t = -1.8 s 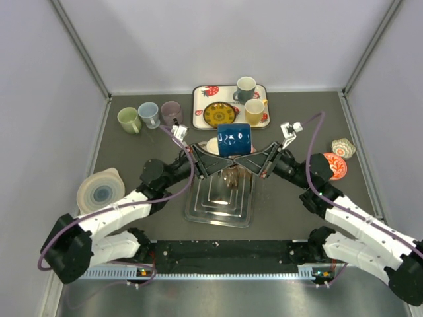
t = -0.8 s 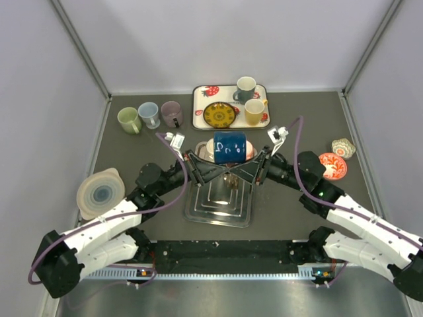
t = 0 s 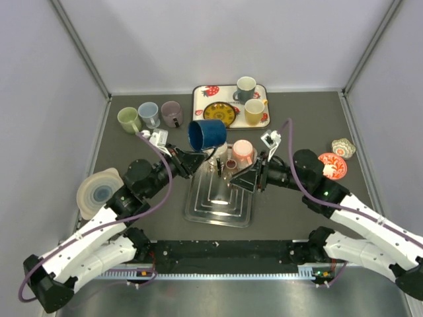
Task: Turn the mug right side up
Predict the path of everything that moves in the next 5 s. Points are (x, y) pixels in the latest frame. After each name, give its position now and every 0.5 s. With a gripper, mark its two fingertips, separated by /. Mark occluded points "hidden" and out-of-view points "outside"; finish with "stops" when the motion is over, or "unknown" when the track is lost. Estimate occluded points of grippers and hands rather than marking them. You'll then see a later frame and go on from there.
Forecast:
dark blue mug: (208, 135) (174, 127) (154, 137) (152, 139) stops
robot's left gripper: (204, 153)/(206, 153) (171, 144)/(174, 144) (153, 151)/(156, 150) (155, 157)/(157, 157) (153, 152)/(155, 151) (149, 152)/(156, 150) (137, 148)/(158, 138) (172, 168)/(194, 164) (181, 177)/(198, 175) (184, 178)/(201, 178) (187, 180)/(203, 180)
robot's right gripper: (230, 180)/(232, 177) (243, 185)/(246, 181) (249, 186)/(253, 183) (249, 189)/(253, 186) (247, 190)/(252, 187) (246, 191)/(253, 186) (247, 186)/(262, 179) (241, 181)/(258, 174) (246, 161)/(257, 157) stops

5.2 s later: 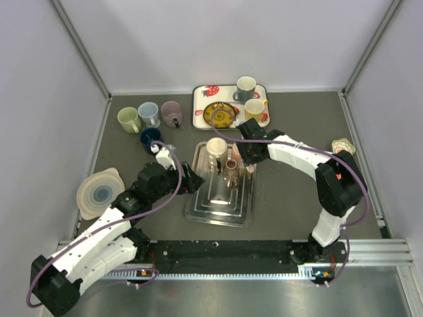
pink mug: (243, 154) (242, 154) (245, 154) (246, 155) (237, 156) (226, 154) (220, 152) (217, 150) (219, 149) (221, 149) (220, 152)
robot's left gripper: (188, 180)/(204, 180) (190, 179)/(206, 180) (191, 179)/(206, 180) (191, 178)/(206, 177) (217, 184)/(222, 185) (225, 186)/(227, 189) (223, 176)/(224, 178) (223, 168)/(224, 170) (229, 169)/(229, 170) (227, 167)/(227, 167) (225, 172)/(225, 173)
robot's right gripper: (247, 163)/(255, 161) (247, 162)/(249, 161) (251, 163)/(253, 163) (256, 163)/(257, 162) (241, 172)/(242, 172) (233, 160)/(233, 160) (227, 162)/(227, 162) (224, 165)/(224, 165) (224, 164)/(225, 164) (225, 167)/(226, 167) (225, 172)/(225, 171)

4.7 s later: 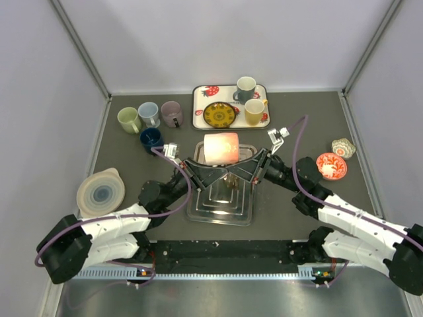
pink mug: (221, 149) (219, 155) (220, 155) (221, 153) (221, 152) (221, 154) (212, 152) (175, 125) (131, 132) (122, 142) (124, 145)
robot's left gripper: (227, 167)/(227, 168) (225, 174)/(225, 174) (221, 171)/(222, 173) (220, 170)/(221, 170) (225, 170)/(225, 171) (224, 171)/(224, 172) (215, 171)/(216, 172) (177, 142)/(180, 142) (132, 148)/(135, 147) (125, 158)/(127, 156) (129, 160)/(132, 159)
robot's right gripper: (226, 168)/(226, 167) (225, 173)/(225, 173) (225, 173)/(226, 172) (226, 172)/(226, 171) (226, 171)/(226, 171) (226, 173)/(226, 172) (226, 178)/(228, 175) (240, 182)/(245, 178) (248, 184)/(254, 180) (250, 187)/(256, 183) (249, 188)/(255, 184)

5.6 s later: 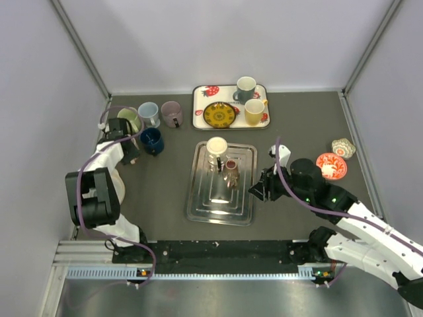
small brown mug: (231, 170) (231, 170) (231, 170) (231, 170) (231, 170) (232, 167) (229, 159) (226, 156) stops
robot's left gripper: (129, 161)/(135, 157) (134, 153)/(150, 143) (169, 175)/(186, 171) (168, 179)/(184, 176) (168, 180)/(184, 177) (169, 183)/(184, 180) (192, 183)/(203, 181) (215, 184)/(218, 186) (221, 175)/(222, 178) (224, 172)/(225, 173) (225, 170)/(226, 171)
robot's right gripper: (249, 189)/(255, 185) (246, 185)/(261, 179) (236, 186)/(248, 180) (233, 178)/(241, 175) (235, 175)/(239, 174) (238, 175)/(238, 175) (233, 170)/(233, 170) (227, 168)/(227, 168) stops

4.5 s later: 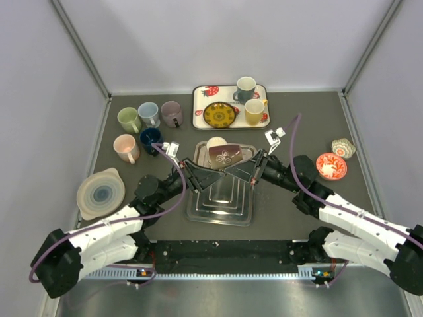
small brown mug: (225, 157) (225, 155) (227, 156) (223, 159) (190, 144) (174, 133) (177, 132) (173, 137) (171, 139) (171, 139) hidden
robot's left gripper: (224, 172)/(225, 173) (225, 170)/(226, 171) (226, 172)/(226, 172) (220, 174)/(220, 174) (190, 159)/(190, 159) (172, 150)/(173, 150) (176, 141)/(176, 141) (171, 147)/(171, 147) (169, 148)/(169, 148) (163, 146)/(174, 146) (183, 141)/(202, 144)
robot's right gripper: (225, 169)/(225, 169) (225, 167)/(225, 167) (227, 169)/(228, 168) (229, 173)/(231, 172) (239, 180)/(243, 178) (248, 184)/(253, 182) (251, 186)/(256, 184) (250, 186)/(255, 184) (249, 187)/(255, 184) (249, 187)/(255, 184) (238, 177)/(250, 173)

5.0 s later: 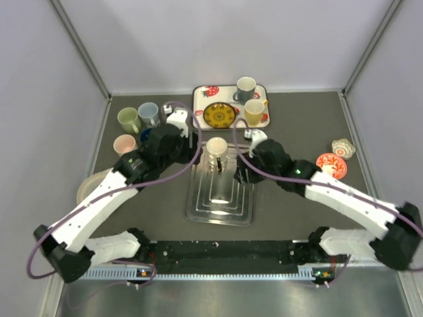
cream mug with black handle: (217, 151) hidden hidden (217, 151) (217, 150) (224, 151) (236, 152) (240, 151) (238, 150) stops
robot's left gripper: (182, 146)/(201, 150) (172, 175)/(195, 176) (174, 180)/(196, 180) (176, 181)/(197, 182) (178, 183)/(198, 183) (180, 183)/(200, 183) (206, 184)/(220, 185) (228, 178)/(233, 184) (231, 178)/(234, 184) (234, 171)/(236, 176) (239, 169)/(239, 170)
robot's right gripper: (236, 176)/(247, 171) (216, 165)/(228, 160) (216, 162)/(227, 158) (219, 161)/(225, 159) (221, 160)/(222, 159) (229, 164)/(230, 164) (242, 167)/(244, 167) (243, 168)/(243, 168) (238, 164)/(238, 164) stops

